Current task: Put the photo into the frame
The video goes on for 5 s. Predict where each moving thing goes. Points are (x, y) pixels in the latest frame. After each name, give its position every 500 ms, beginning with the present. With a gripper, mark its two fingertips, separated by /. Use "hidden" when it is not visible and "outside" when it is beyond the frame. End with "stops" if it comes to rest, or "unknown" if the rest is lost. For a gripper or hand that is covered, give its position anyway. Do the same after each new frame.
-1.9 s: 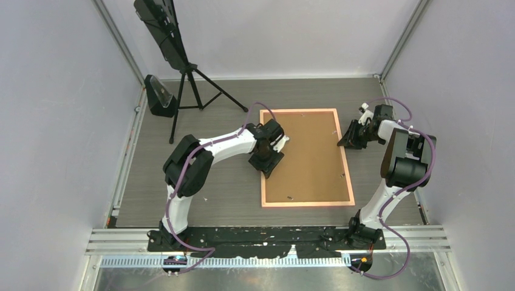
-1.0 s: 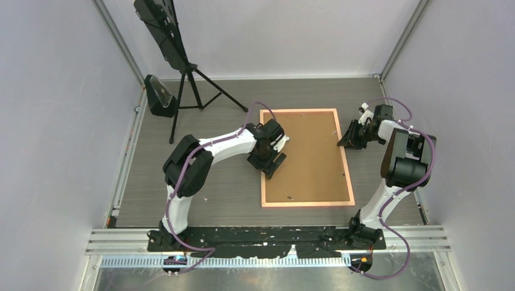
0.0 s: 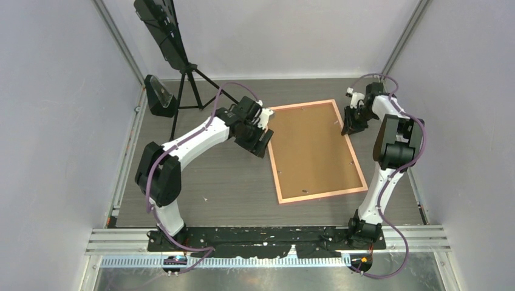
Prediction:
wooden picture frame with brown backing: (311, 149) (312, 149) (311, 152) (308, 162) (297, 168) (288, 172) (285, 173) stops
robot's left gripper: (251, 149)/(263, 156) (246, 145)/(259, 153) (246, 146)/(257, 153) (245, 146)/(257, 153) (239, 146)/(254, 154) (228, 147)/(245, 154) (231, 145)/(244, 151) (230, 146)/(240, 151) (233, 145)/(241, 149) stops
robot's right gripper: (343, 134)/(346, 134) (342, 132)/(345, 130) (341, 133)/(344, 131) (330, 137)/(332, 135) (315, 139)/(316, 137) (295, 140)/(296, 137) (290, 141)/(291, 138) stops

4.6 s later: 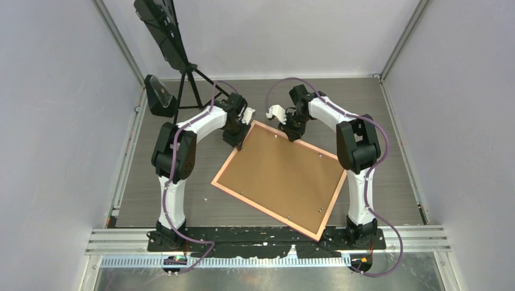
wooden picture frame with brown backing: (283, 174) (282, 172) (281, 170) (280, 169) (279, 167) (278, 164) (278, 163) stops
robot's left gripper: (234, 146)/(239, 149) (234, 146)/(239, 149) (223, 146)/(235, 150) (221, 155)/(230, 157) (222, 158)/(227, 159) stops
robot's right gripper: (290, 141)/(291, 137) (290, 141)/(291, 137) (290, 140)/(291, 137) (284, 135)/(284, 132) (276, 130)/(276, 127) (273, 129)/(278, 120) (280, 131)/(290, 120) (319, 150)/(332, 144) (333, 162)/(342, 160) (330, 165)/(338, 164) (331, 154)/(333, 154)

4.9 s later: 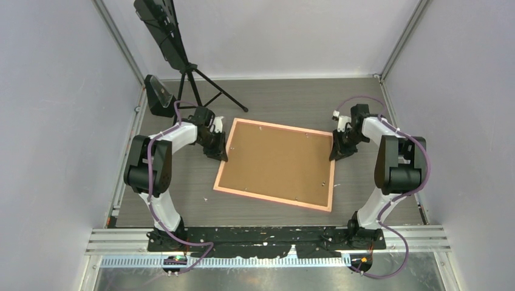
wooden picture frame with brown backing: (278, 162) (277, 156) (274, 154) stops
robot's right gripper: (332, 160)/(333, 160) (327, 144)/(329, 143) (322, 141)/(324, 141) (317, 146)/(326, 142) (321, 159)/(331, 151) (323, 169)/(332, 161) (322, 168)/(330, 160) (322, 168)/(329, 161) (321, 167)/(329, 161) (320, 166)/(328, 160) (319, 162)/(327, 157)

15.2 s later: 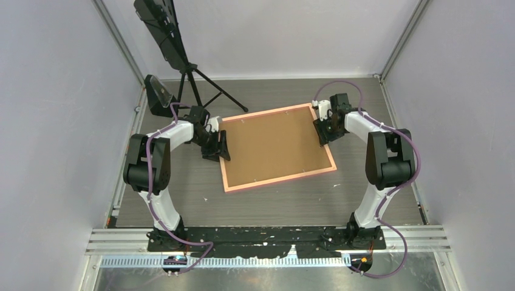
wooden picture frame with brown backing: (273, 145) (277, 147) (282, 149) stops
robot's left gripper: (220, 161)/(230, 159) (222, 161)/(228, 160) (228, 161)/(231, 161) (232, 162)/(235, 162) stops
robot's right gripper: (321, 143)/(329, 140) (316, 133)/(328, 128) (308, 121)/(319, 116) (298, 115)/(308, 108) stops

